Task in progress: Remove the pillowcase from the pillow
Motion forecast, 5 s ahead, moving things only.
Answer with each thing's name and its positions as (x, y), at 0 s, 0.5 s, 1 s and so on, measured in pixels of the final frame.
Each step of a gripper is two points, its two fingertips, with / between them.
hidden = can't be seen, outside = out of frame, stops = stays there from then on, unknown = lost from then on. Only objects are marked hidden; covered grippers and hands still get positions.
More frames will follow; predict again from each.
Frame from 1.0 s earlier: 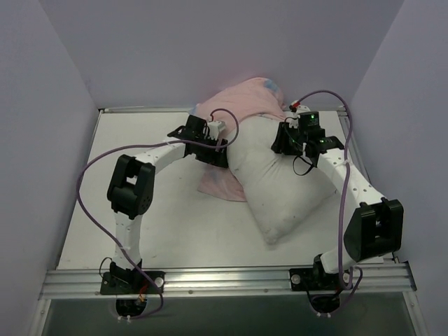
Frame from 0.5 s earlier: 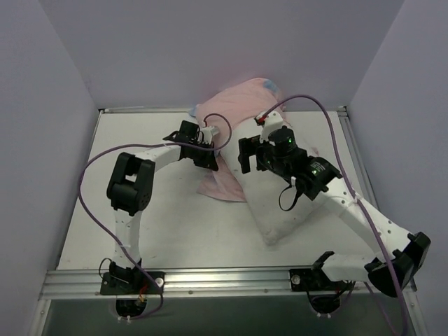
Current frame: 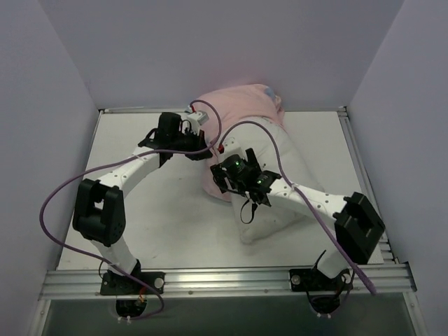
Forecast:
white pillow: (262, 165) (255, 161) (232, 162) (233, 158) (202, 130) (167, 137) (179, 138) (189, 138) (226, 136) (288, 143) (278, 130)
pink and blue pillowcase: (236, 129) (221, 126) (180, 132) (170, 143) (138, 137) (117, 136) (127, 141) (130, 137) (138, 132) (147, 126) (121, 152)
robot's left gripper: (213, 155)/(213, 155) (189, 146)/(189, 146) (146, 115)/(146, 115) (134, 111)/(134, 111) (102, 96)/(102, 96) (99, 90)/(99, 90) (132, 98)/(132, 98) (131, 104)/(131, 104) (116, 110)/(116, 110) (73, 97)/(73, 97) (141, 114)/(141, 114)
robot's right gripper: (224, 178)/(246, 168) (236, 165)/(238, 165) (243, 170)/(245, 169) (263, 160)/(264, 159) (325, 143)/(326, 143) (296, 141)/(309, 140) (186, 124)/(209, 109) (176, 144)/(192, 133) (232, 131)/(234, 130) (322, 147)/(323, 147) (294, 148)/(295, 149)

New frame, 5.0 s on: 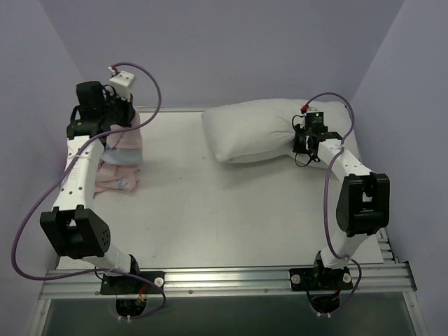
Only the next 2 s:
white pillow: (279, 131) (271, 118) (218, 131) stops
pink and blue pillowcase: (118, 153) (172, 148) (236, 208) stops
robot's left gripper: (135, 112)/(135, 112) (186, 112)/(186, 112) (214, 152)/(217, 177) (96, 136)/(122, 142) (90, 179)/(114, 176)
robot's right gripper: (295, 149)/(296, 149) (266, 127)/(267, 127) (213, 127)/(232, 123) (311, 104)/(336, 112) (316, 133)/(339, 144)

